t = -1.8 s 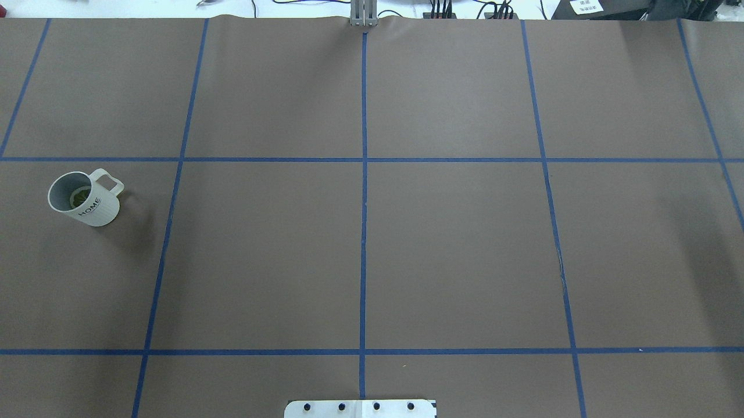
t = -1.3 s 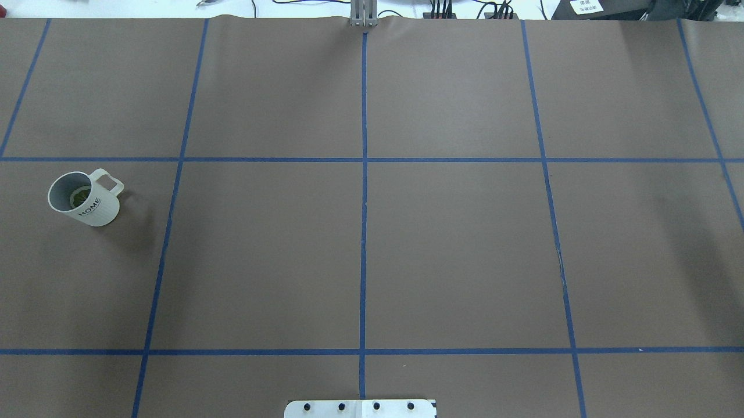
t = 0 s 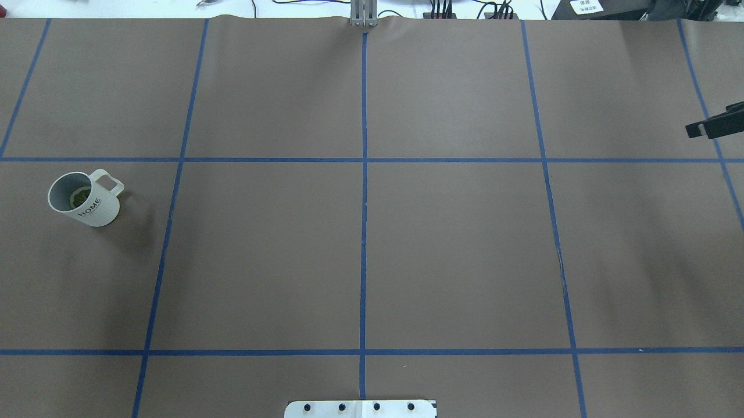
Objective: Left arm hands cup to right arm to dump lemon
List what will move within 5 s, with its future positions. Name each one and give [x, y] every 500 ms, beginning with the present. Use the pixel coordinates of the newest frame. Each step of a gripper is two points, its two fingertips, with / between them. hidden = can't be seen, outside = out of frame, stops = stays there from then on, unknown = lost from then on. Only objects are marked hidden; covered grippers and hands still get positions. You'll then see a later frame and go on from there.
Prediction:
white HOME mug: [86, 199] [86, 199] [86, 199] [86, 199] [86, 199] [93, 194] [105, 166] [153, 95] [222, 59] [298, 63] [329, 72]
yellow-green lemon slice: [81, 199] [81, 199] [81, 199] [81, 199] [82, 198] [88, 192] [94, 172] hidden hidden hidden hidden
robot's left gripper: outside outside/[14, 175] [9, 186]/[52, 188] [21, 193]/[64, 196] [42, 193]/[63, 195] [59, 190]/[61, 190] [65, 164]/[67, 164] [117, 100]/[118, 99] [198, 73]/[199, 71] [280, 79]/[281, 77] [307, 87]/[308, 85]
robot's right gripper: [687, 131]/[723, 113] [604, 139]/[641, 123] [590, 142]/[627, 125] [589, 143]/[626, 126] [590, 143]/[626, 126] [589, 142]/[625, 125] [563, 128]/[596, 106] [492, 127]/[526, 98] [406, 128]/[444, 96] [360, 125]/[396, 87] [351, 134]/[384, 90]

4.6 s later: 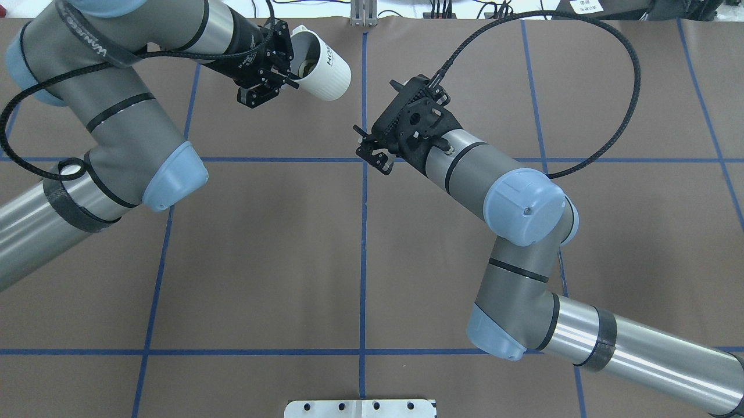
white HOME mug: [319, 64] [334, 76] [349, 88] [363, 96] [369, 98] [372, 99] [373, 100] [375, 101] [390, 95] [439, 81] [530, 88]
yellow-green lemon slice: hidden hidden hidden [352, 97] [359, 101] [363, 103] [367, 106] [371, 108] [373, 109] hidden hidden
robot's left gripper: [292, 82]/[293, 80] [312, 91]/[313, 89] [327, 107]/[328, 105] [335, 112]/[336, 110] [339, 115]/[340, 113] [343, 119]/[344, 117] [340, 129]/[347, 117] [309, 131]/[341, 86] [232, 98]/[277, 60] [123, 90]/[176, 82] outside/[33, 84]
robot's right gripper: [356, 127]/[390, 86] [351, 135]/[384, 90] [354, 129]/[389, 85] [357, 128]/[392, 85] [357, 128]/[392, 85] [357, 127]/[392, 84] [357, 127]/[389, 88] [360, 128]/[393, 92] [376, 128]/[413, 99] [417, 113]/[458, 87] [491, 108]/[536, 90]

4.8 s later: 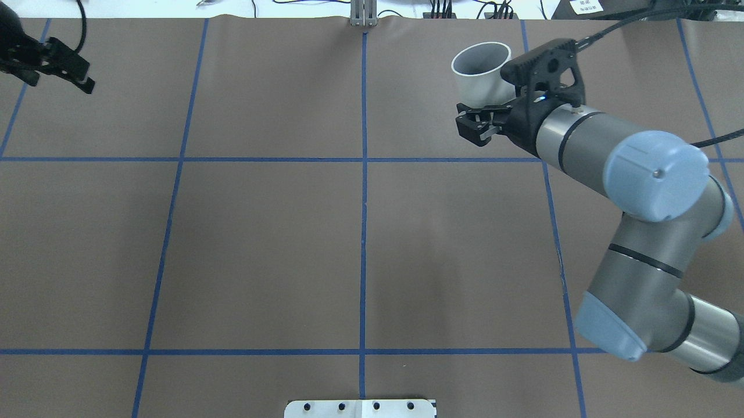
white HOME mug: [485, 77] [587, 101] [666, 128] hidden hidden hidden hidden hidden hidden hidden hidden
robot's left gripper: [41, 80]/[93, 87] outside outside stops
robot's right gripper: [458, 109]/[501, 87] [545, 122]/[587, 108] [659, 151]/[692, 144] outside outside outside outside outside outside outside outside

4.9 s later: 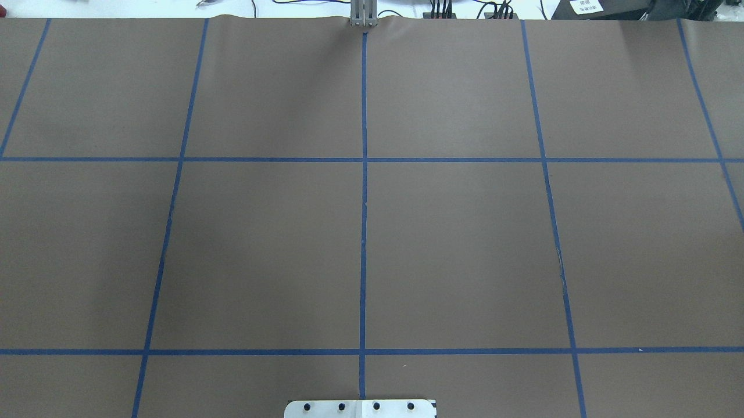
white HOME mug: hidden hidden hidden hidden hidden hidden hidden hidden [657, 67] [572, 73] [473, 80]
robot's left gripper: outside outside outside outside outside outside outside outside outside outside/[41, 86] [121, 94]/[167, 87]
robot's right gripper: outside outside outside outside outside outside outside outside [642, 96]/[678, 75] [514, 99]/[550, 79] [408, 103]/[447, 85]

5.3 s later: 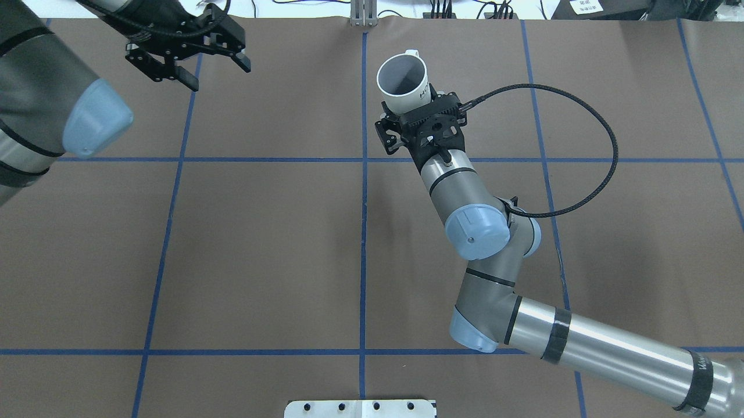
white HOME mug: [405, 85] [380, 83] [358, 88] [353, 91] [353, 91] [354, 90] [355, 89] [357, 89] [357, 89] [356, 89] [340, 90]
robot's left gripper: [197, 85]/[245, 69] [268, 87]/[314, 66] [294, 89]/[338, 68] [312, 97]/[341, 84] [322, 99]/[335, 93] [326, 98]/[332, 95] [328, 97]/[330, 96] [328, 97]/[330, 96] [329, 96]/[331, 95] [329, 95]/[331, 94] [316, 94]/[318, 93]
robot's right gripper: [384, 103]/[424, 87] [365, 103]/[404, 82] [344, 110]/[383, 88] [341, 111]/[380, 90] [340, 111]/[380, 90] [340, 111]/[379, 89] [341, 114]/[383, 90] [341, 117]/[386, 93] [341, 156]/[388, 131] [337, 176]/[387, 149] [351, 149]/[404, 122]

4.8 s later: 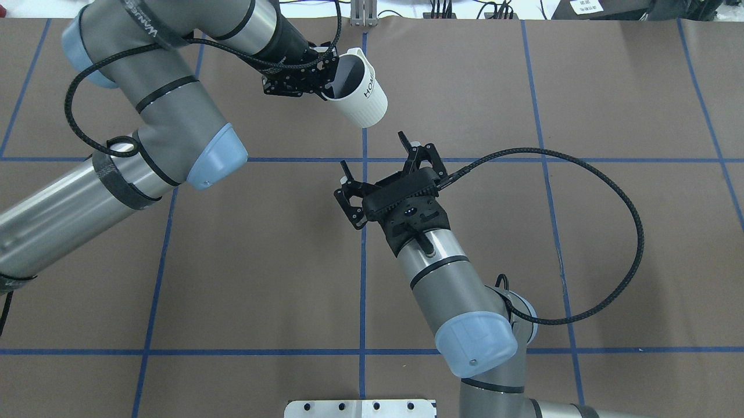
white HOME mug: [356, 88] [315, 94] [250, 107] [177, 136] [104, 166] [65, 186] [60, 196] stops
robot's left gripper: [325, 94]/[328, 93] [291, 94]/[293, 94] [219, 108]/[221, 108] [131, 132]/[133, 132] [58, 158]/[60, 158] [30, 182]/[32, 183] [28, 190]/[41, 193] outside/[26, 174] outside outside outside
robot's right gripper: [344, 164]/[396, 137] [366, 130]/[416, 104] [416, 83]/[463, 62] [495, 72]/[541, 58] [569, 69]/[613, 53] [663, 68]/[705, 54] [711, 77]/outside [729, 85]/outside outside outside outside

